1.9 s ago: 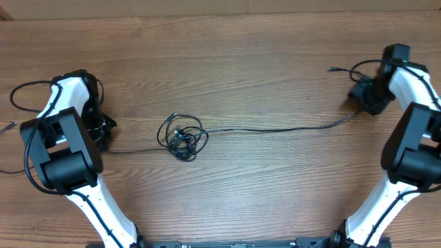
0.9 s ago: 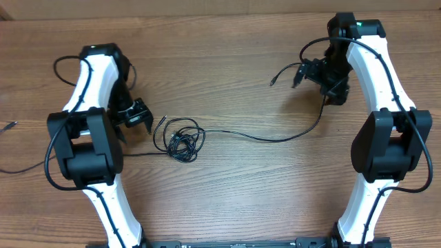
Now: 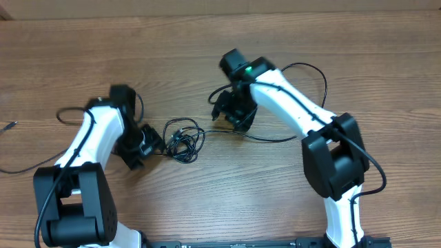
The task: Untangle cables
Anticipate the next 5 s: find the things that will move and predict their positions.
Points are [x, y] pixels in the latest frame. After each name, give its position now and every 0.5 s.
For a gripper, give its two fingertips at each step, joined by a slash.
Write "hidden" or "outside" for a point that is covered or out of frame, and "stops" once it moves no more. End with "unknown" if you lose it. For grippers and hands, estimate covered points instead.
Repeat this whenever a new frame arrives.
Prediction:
robot's left gripper: [145, 166]/[162, 152] [155, 172]/[170, 155] [152, 158]/[160, 144] [157, 157]/[164, 144] [158, 155]/[163, 146] [161, 158]/[165, 150] [161, 158]/[166, 147] [163, 155]/[165, 150] stops
robot's right gripper: [215, 121]/[233, 130] [197, 127]/[215, 135] [202, 123]/[219, 130] [205, 122]/[218, 127] [207, 123]/[219, 127] [210, 125]/[222, 130] [208, 124]/[223, 133] [210, 124]/[220, 131] [219, 126]/[230, 134] [207, 124]/[220, 137] [218, 132]/[221, 134]

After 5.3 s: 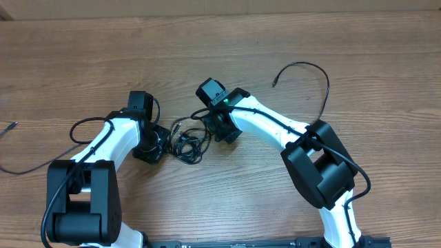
tangled black cables: [189, 141] [194, 140] [197, 138] [192, 137] [191, 138] [193, 138] [193, 138] [192, 138] [194, 135] [200, 130] [205, 126]
robot's left gripper: [164, 153]/[164, 152] [166, 149]/[166, 148] [168, 144]/[168, 144] [157, 145]/[157, 145] [149, 148]/[153, 144] [140, 139]/[157, 128] [154, 136]/[170, 129] [166, 142]/[177, 138] [179, 139]/[179, 139] [187, 122]/[187, 122] [191, 122]/[191, 122]
robot's right gripper: [220, 132]/[220, 132] [224, 128]/[224, 128] [240, 125]/[240, 125] [251, 123]/[251, 123] [256, 121]/[257, 122] [247, 118]/[266, 123] [229, 127]/[247, 132] [212, 140]/[231, 143] [212, 140]/[231, 141] [202, 145]/[213, 144] [201, 141]/[207, 139]

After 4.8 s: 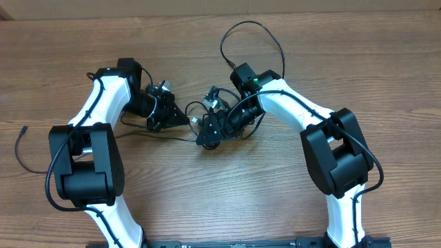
robot's left gripper: [189, 122]/[189, 122] [194, 120]/[194, 120] [190, 124]/[190, 123] [196, 126]/[201, 123] [199, 129]/[208, 125] [205, 131]/[205, 131] [205, 132]/[206, 132] [200, 128]/[200, 128] [209, 129]/[211, 129] stops
robot's right gripper: [200, 143]/[208, 141] [207, 135]/[208, 135] [224, 127]/[224, 127] [225, 127]/[226, 127] [224, 126]/[228, 126] [219, 123]/[233, 122] [212, 133]/[225, 130] [218, 118]/[230, 115] [216, 124]/[226, 121] [222, 123]/[236, 120] [215, 131]/[228, 128]

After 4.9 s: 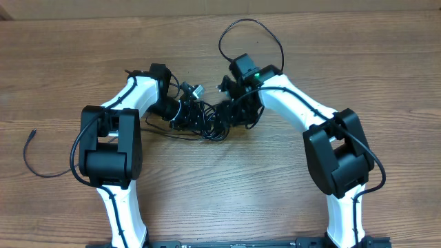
robot's left gripper: [209, 128]/[211, 128] [210, 128]/[211, 128] [206, 129]/[207, 129] [199, 131]/[200, 130] [199, 130]/[200, 130] stops
robot's right gripper: [216, 128]/[230, 125] [223, 128]/[223, 128] [246, 126]/[246, 126] [244, 128]/[253, 129] [233, 128]/[249, 129] [226, 128]/[237, 127] [216, 130]/[225, 130] [221, 130]/[221, 130] [245, 136]/[245, 136] [236, 130]/[249, 130] [227, 120]/[236, 119]

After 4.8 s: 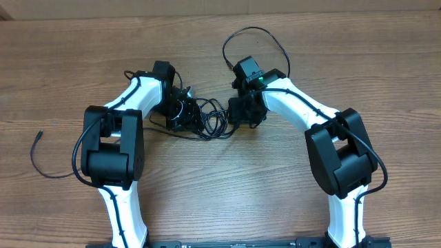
robot's right gripper: [230, 122]/[239, 121] [218, 127]/[226, 125] [228, 128]/[228, 128] [255, 129]/[256, 129] [226, 127]/[237, 123] [221, 126]/[233, 119] [231, 124]/[231, 124] [235, 127]/[244, 121] [226, 128]/[235, 121] [242, 134]/[243, 133] [251, 148]/[258, 147]

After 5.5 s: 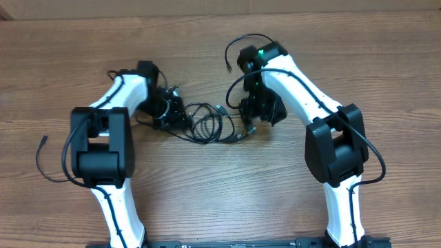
tangled black cables: [207, 123] [206, 123] [206, 123] [206, 123] [206, 123] [206, 123] [206, 123] [205, 123] [204, 123] [198, 122] [192, 121]
robot's left gripper: [187, 128]/[191, 125] [171, 123]/[181, 118] [175, 134]/[175, 133] [188, 128]/[204, 118] [204, 141]/[219, 131] [193, 134]/[199, 129] [170, 127]/[175, 125] [169, 129]/[182, 124] [158, 130]/[174, 122] [172, 131]/[187, 126] [156, 125]/[170, 114]
robot's right gripper: [248, 129]/[272, 124] [235, 107]/[259, 106] [239, 100]/[270, 104] [254, 92]/[283, 101] [252, 92]/[281, 101] [252, 92]/[281, 101] [250, 92]/[277, 102] [225, 110]/[249, 122] [217, 112]/[246, 120] [240, 133]/[250, 135] [197, 149]/[203, 151]

